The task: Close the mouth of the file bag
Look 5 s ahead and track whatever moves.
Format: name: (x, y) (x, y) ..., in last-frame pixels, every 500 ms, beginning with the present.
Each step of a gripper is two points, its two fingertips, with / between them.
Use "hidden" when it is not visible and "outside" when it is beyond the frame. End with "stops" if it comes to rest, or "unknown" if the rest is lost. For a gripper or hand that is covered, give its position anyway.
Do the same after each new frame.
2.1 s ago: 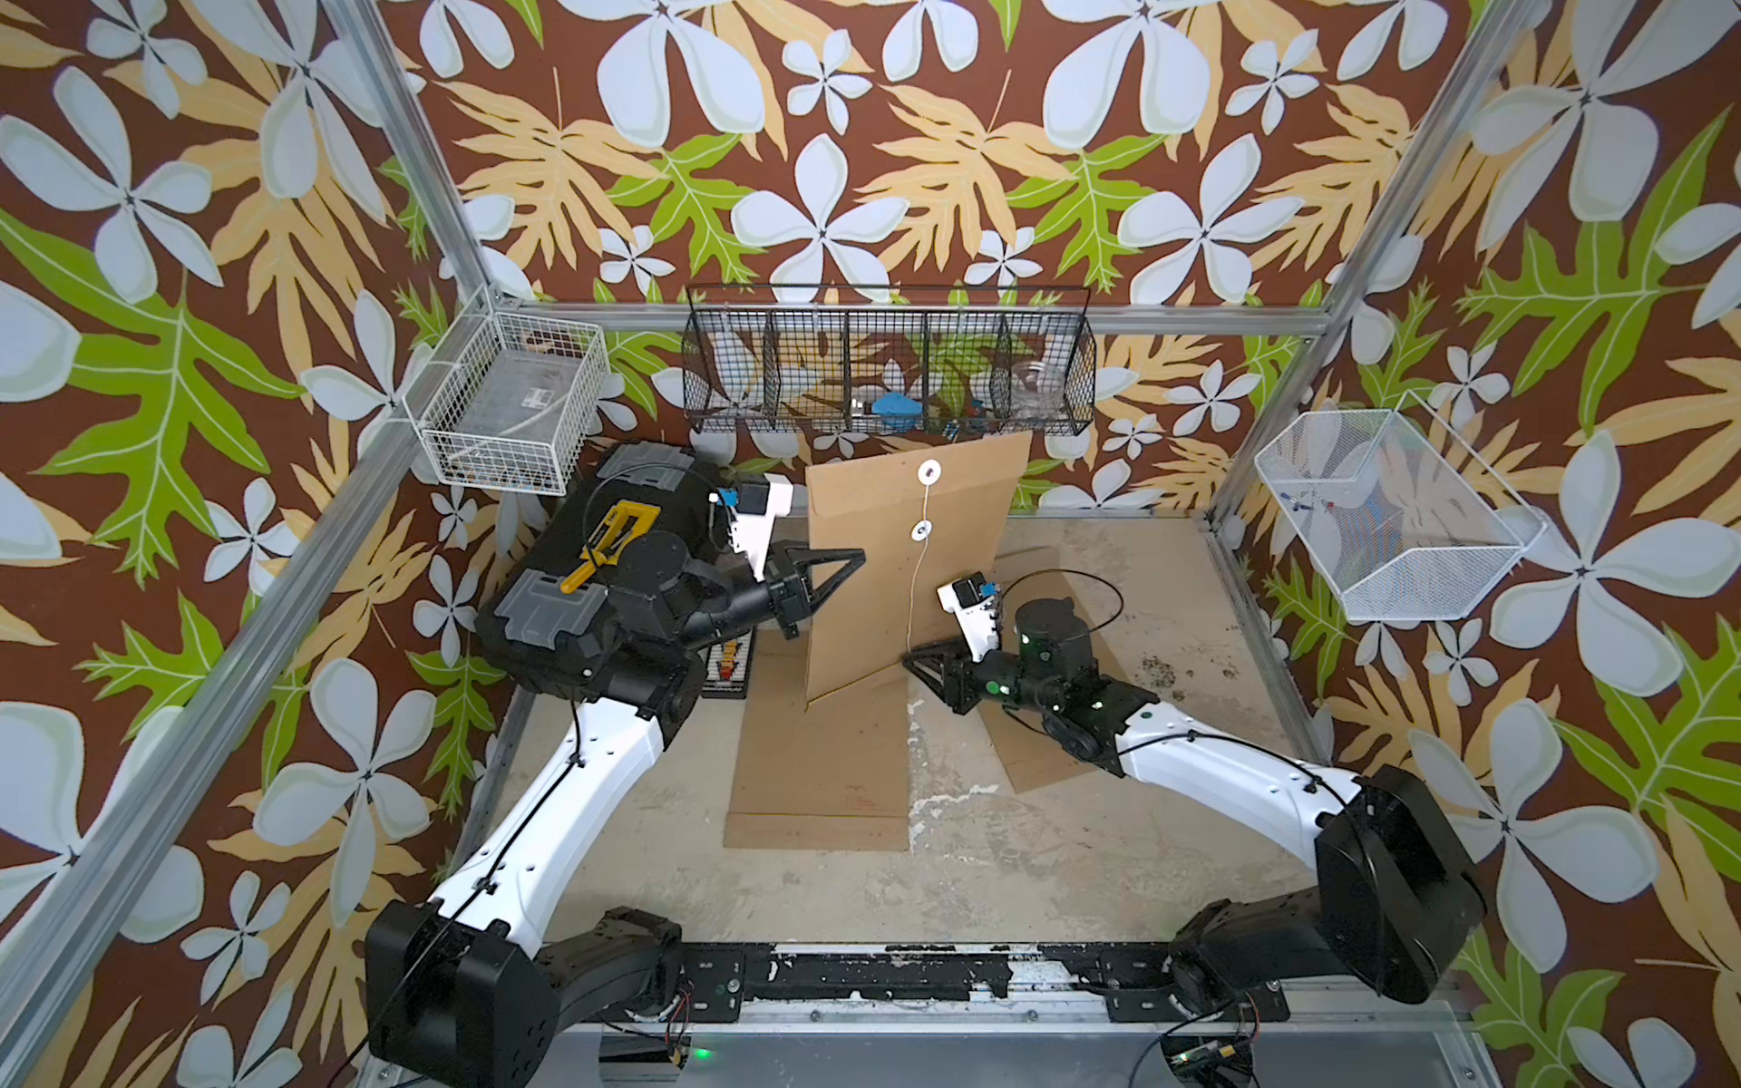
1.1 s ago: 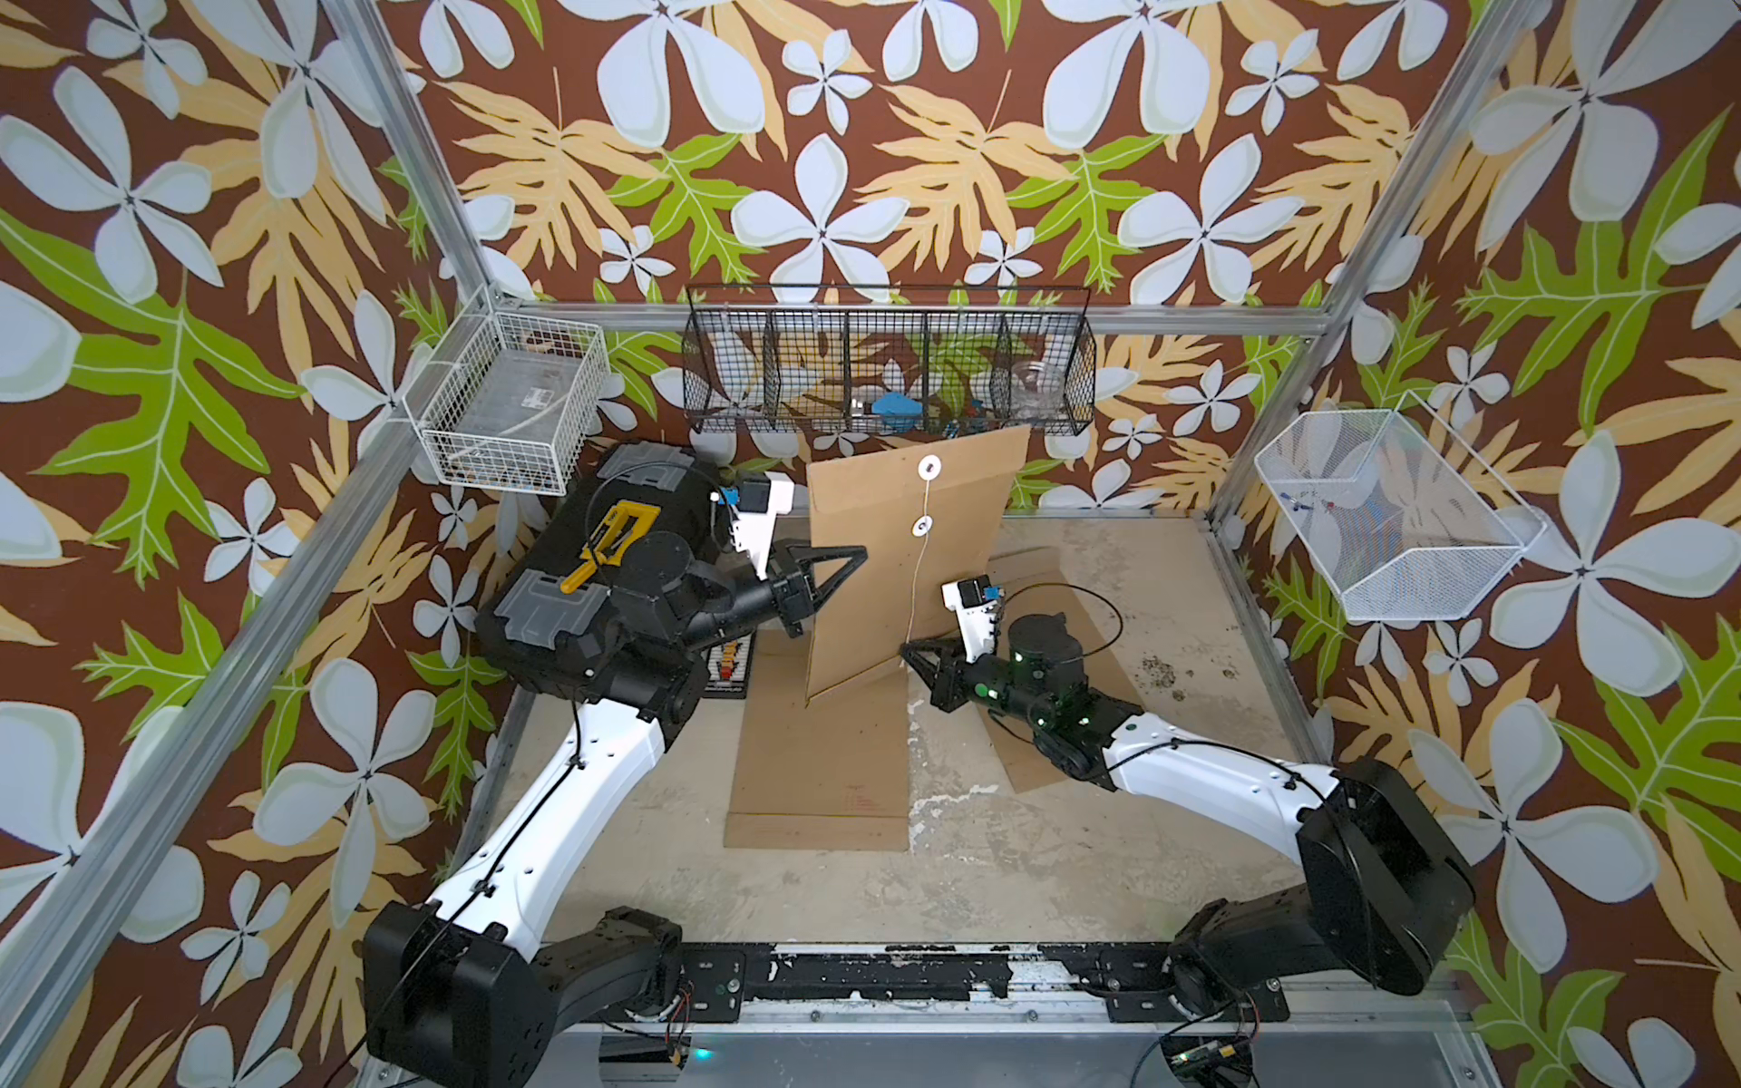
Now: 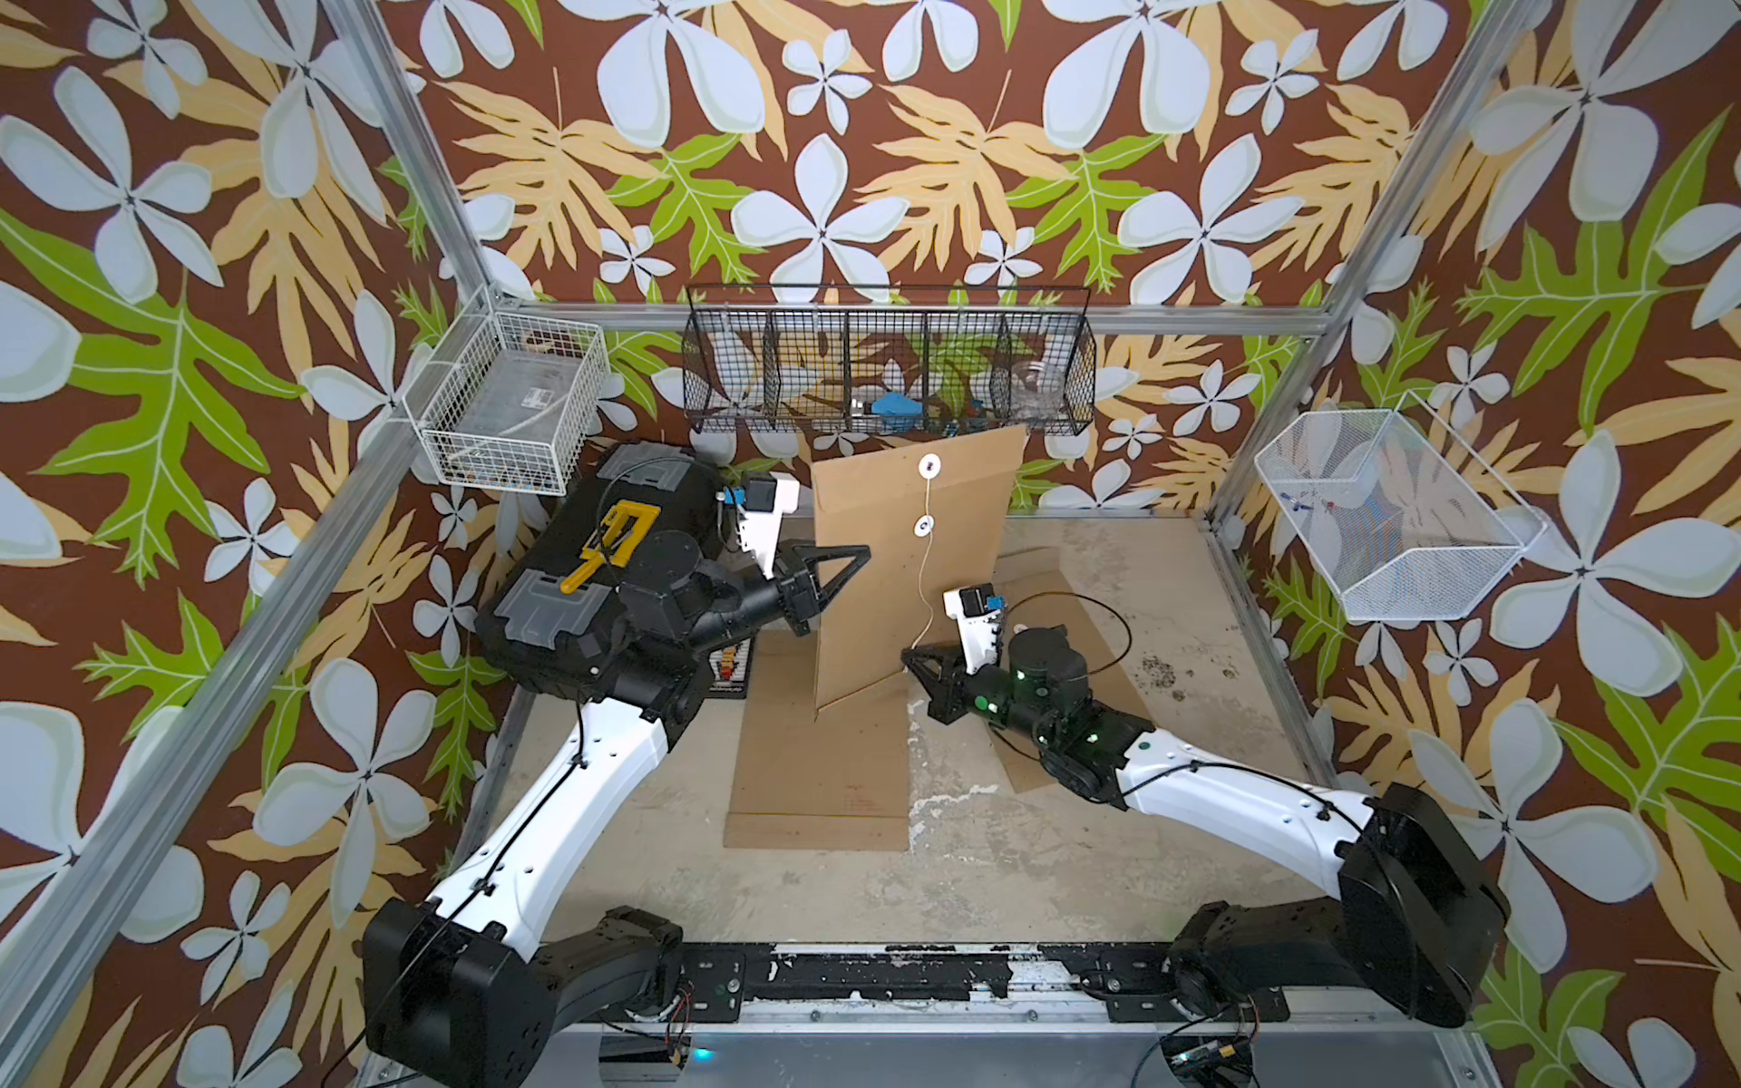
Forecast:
brown paper file bag: (906, 552) (913, 568) (918, 580) (901, 586) (888, 610) (891, 647) (907, 680) (913, 678) (903, 638) (909, 643) (920, 661)
robot's left gripper: (867, 551)/(868, 552) (871, 559)/(872, 560) (878, 568)/(879, 569) (866, 568)/(867, 568) (846, 582)/(847, 583) (848, 621)/(848, 622) (874, 647)/(874, 648) (882, 651)/(883, 651) (864, 607)/(865, 607) (866, 614)/(867, 614) (868, 622)/(869, 622)
robot's right gripper: (903, 656)/(904, 655) (848, 721)/(849, 721) (856, 719)/(857, 719) (908, 701)/(909, 701) (970, 662)/(971, 662) (1008, 565)/(1010, 565) (1005, 526)/(1006, 526) (993, 521)/(994, 520) (1009, 553)/(1010, 553) (1042, 521)/(1043, 521) (1049, 513)/(1050, 513)

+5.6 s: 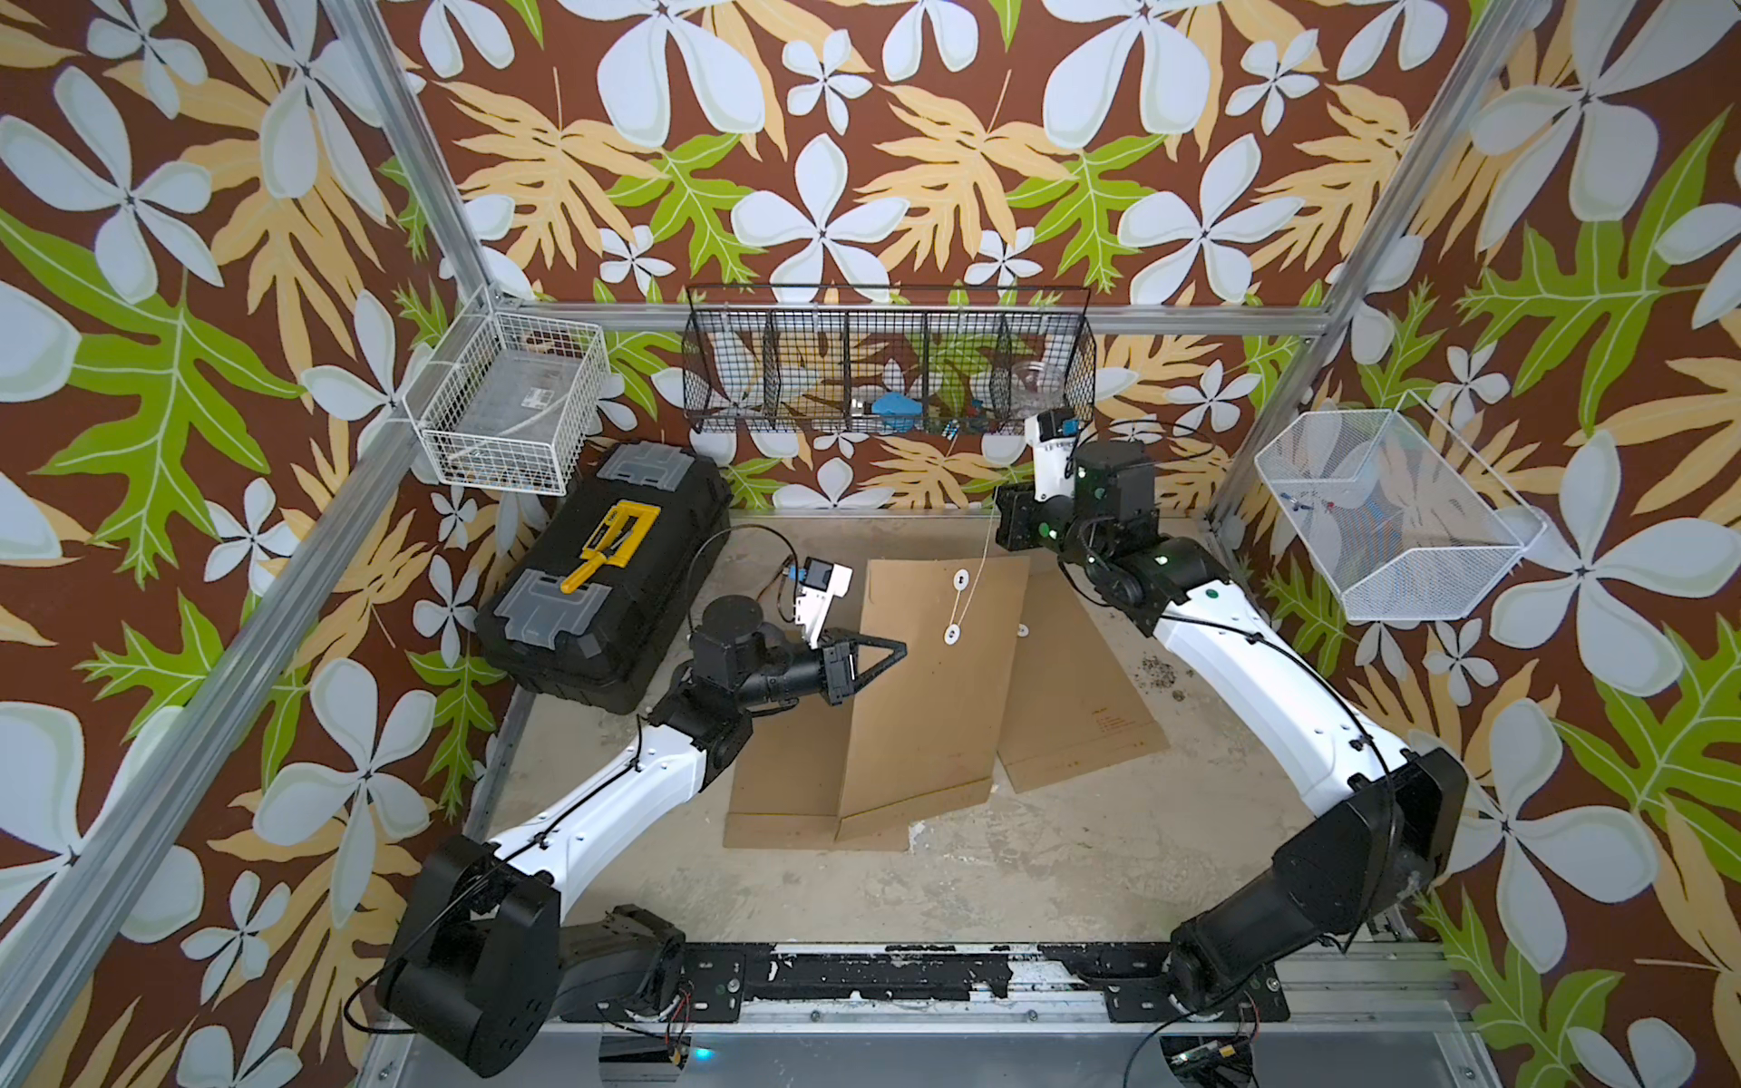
robot's right gripper: (995, 492)/(996, 492) (936, 499)/(937, 499) (914, 513)/(915, 513) (924, 561)/(925, 560) (951, 610)/(952, 610) (941, 615)/(942, 614) (907, 651)/(907, 651) (932, 646)/(933, 646) (989, 619)/(990, 619) (1014, 592)/(1015, 592) (1012, 553)/(1013, 553)

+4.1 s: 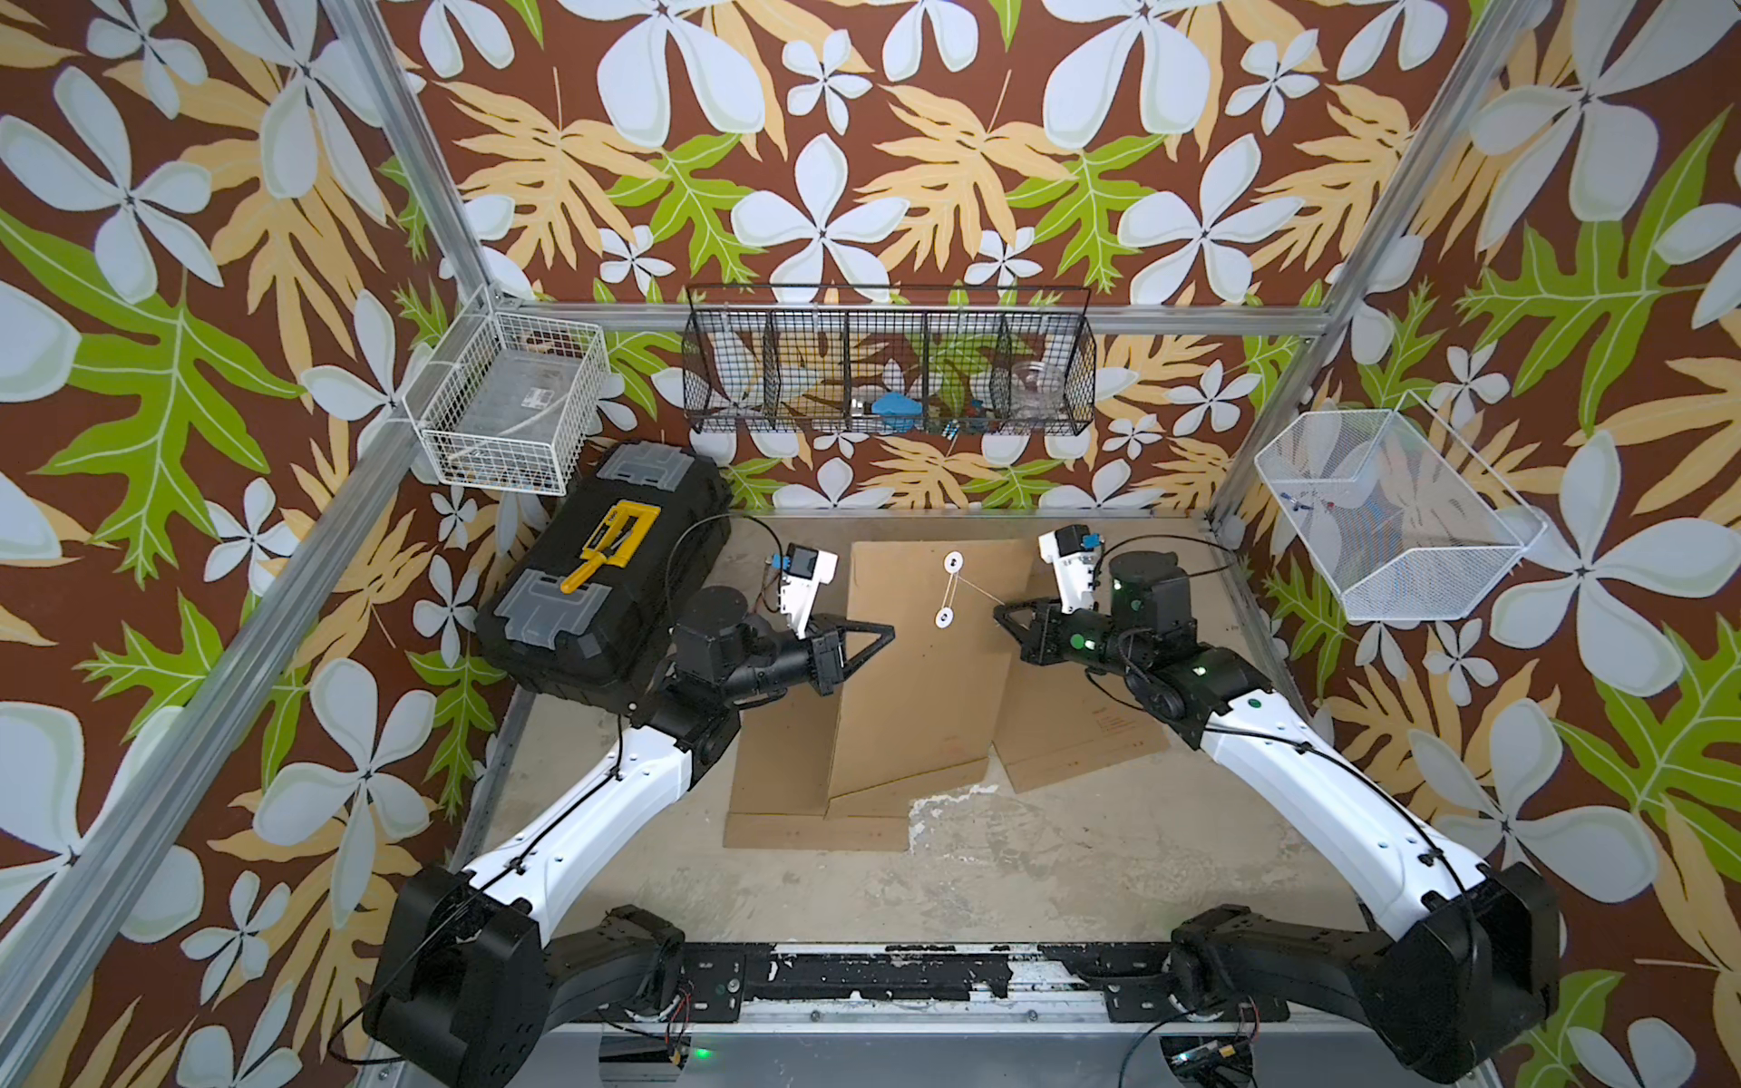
robot's right gripper: (996, 613)/(997, 613) (1017, 586)/(1018, 586) (1008, 546)/(1008, 546) (944, 539)/(945, 539) (929, 578)/(930, 578) (954, 608)/(955, 607) (957, 630)/(957, 630) (976, 620)/(977, 620) (990, 588)/(991, 588) (966, 570)/(967, 570) (933, 590)/(934, 589)

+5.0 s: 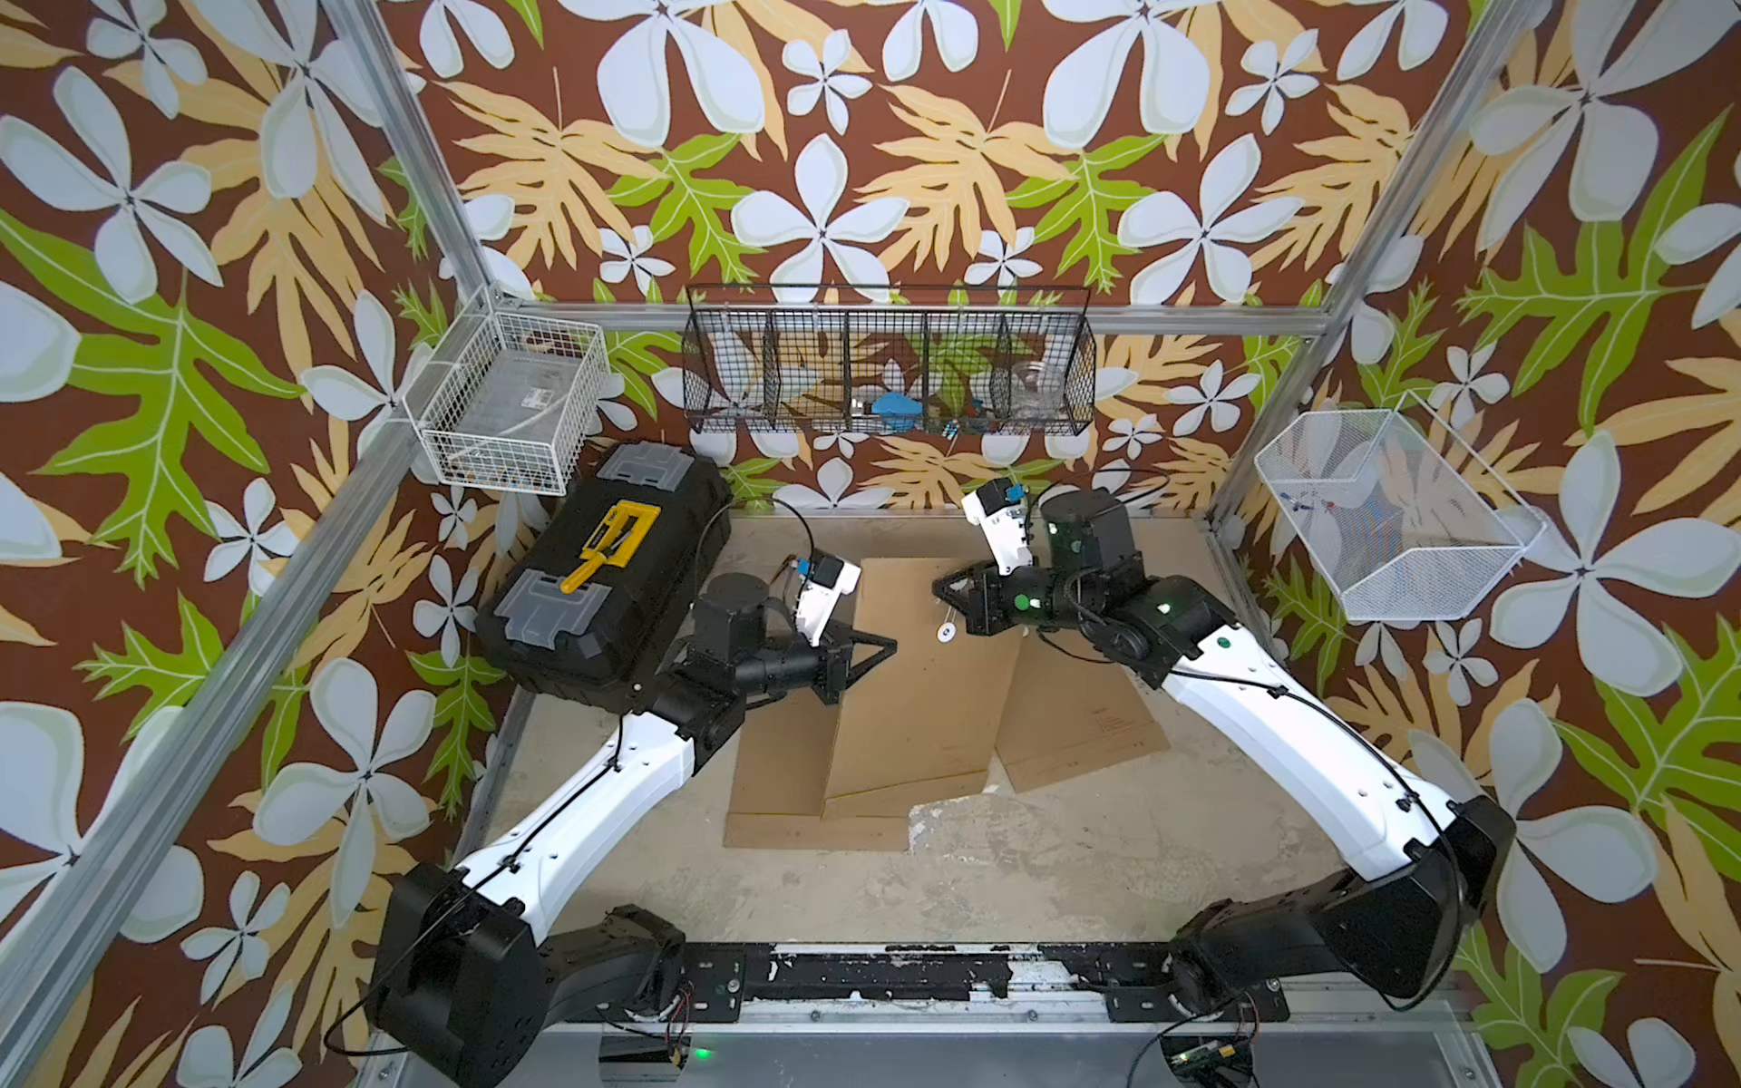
brown paper file bag: (925, 680) (918, 689) (908, 676) (858, 635) (835, 632) (834, 649) (852, 681) (857, 702) (859, 704) (911, 702) (966, 705)
brown paper file bag: (1047, 675) (1047, 675) (1047, 675) (1047, 675) (1050, 670) (1063, 675) (1088, 696) (1091, 699) (1098, 701) (1129, 696) (1118, 652)
robot's left gripper: (895, 647)/(896, 648) (891, 651)/(892, 652) (886, 647)/(888, 648) (836, 604)/(837, 604) (797, 593)/(798, 593) (802, 599)/(804, 598) (814, 637)/(815, 636) (808, 651)/(809, 650) (809, 653)/(810, 652) (870, 649)/(871, 649) (956, 652)/(957, 652)
robot's right gripper: (933, 589)/(934, 589) (942, 615)/(943, 615) (950, 622)/(954, 621) (991, 663)/(1010, 662) (1026, 719)/(1049, 722) (1108, 734)/(1129, 746) (1009, 627)/(1039, 641) (971, 611)/(997, 627) (991, 632)/(992, 633) (1055, 573)/(1056, 574) (1070, 537)/(1071, 538)

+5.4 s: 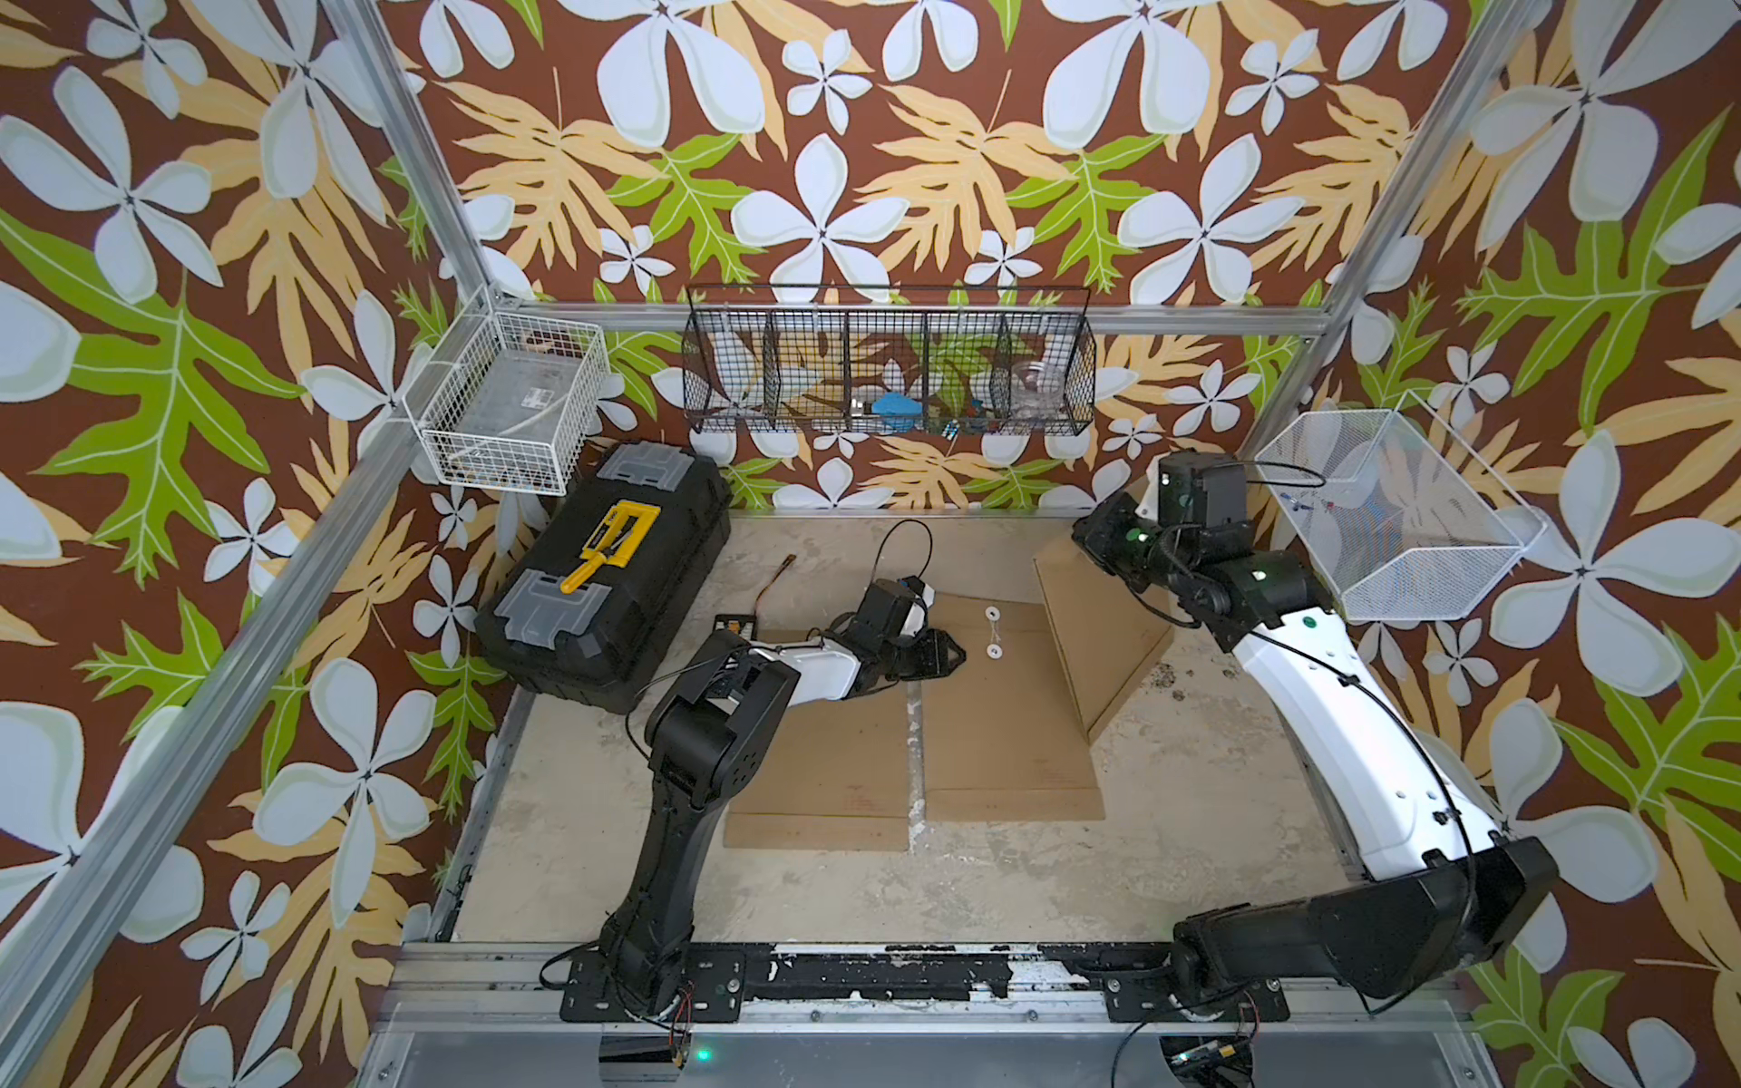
brown paper file bag: (1110, 620) (1080, 566) (1078, 560) (1036, 581) (1008, 593) (980, 570) (957, 551) stops
robot's left gripper: (946, 661)/(966, 658) (930, 641)/(967, 642) (899, 627)/(938, 628) (926, 597)/(965, 631) (959, 582)/(992, 616) (968, 582)/(970, 584) (920, 568)/(921, 570) stops
robot's right gripper: (1077, 524)/(1078, 525) (1114, 484)/(1114, 484) (1120, 464)/(1121, 465) (1073, 494)/(1074, 495) (1045, 495)/(1045, 496) (1028, 505)/(1033, 515) (1024, 540)/(1035, 552) (994, 652)/(1007, 648) (982, 620)/(998, 612) (975, 608)/(977, 606) (934, 634)/(935, 633)

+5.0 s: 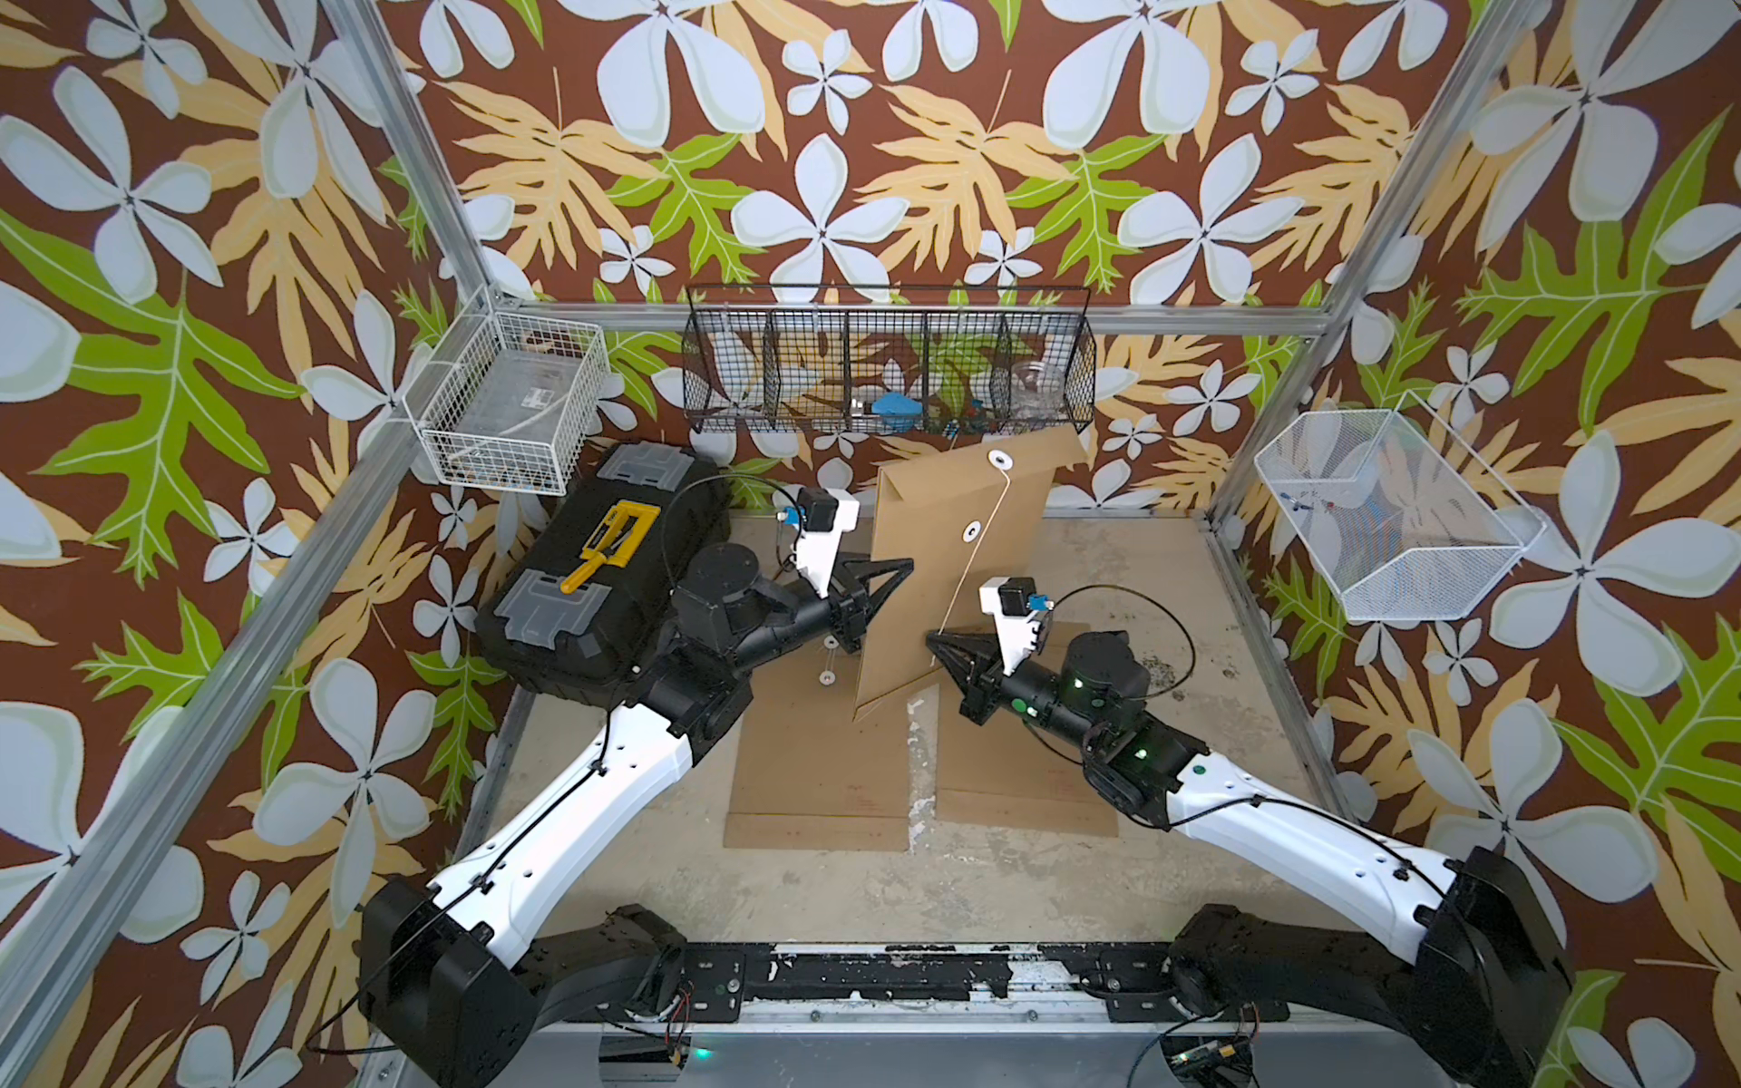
brown paper file bag: (955, 558) (945, 550) (928, 557) (917, 558) (901, 570) (897, 596) (900, 619) (908, 626) (922, 645) stops
robot's left gripper: (909, 562)/(911, 564) (913, 563)/(914, 564) (917, 572)/(919, 574) (887, 555)/(889, 557) (860, 560)/(862, 561) (860, 583)/(861, 584) (862, 606)/(864, 607) (866, 611)/(867, 611) (895, 633)/(896, 634) stops
robot's right gripper: (930, 637)/(930, 637) (896, 658)/(897, 657) (911, 645)/(911, 644) (933, 628)/(934, 628) (980, 581)/(981, 581) (1013, 524)/(1014, 524) (995, 492)/(997, 492) (985, 485)/(986, 485) (957, 492)/(958, 492) (928, 512)/(929, 512) (926, 538)/(927, 538)

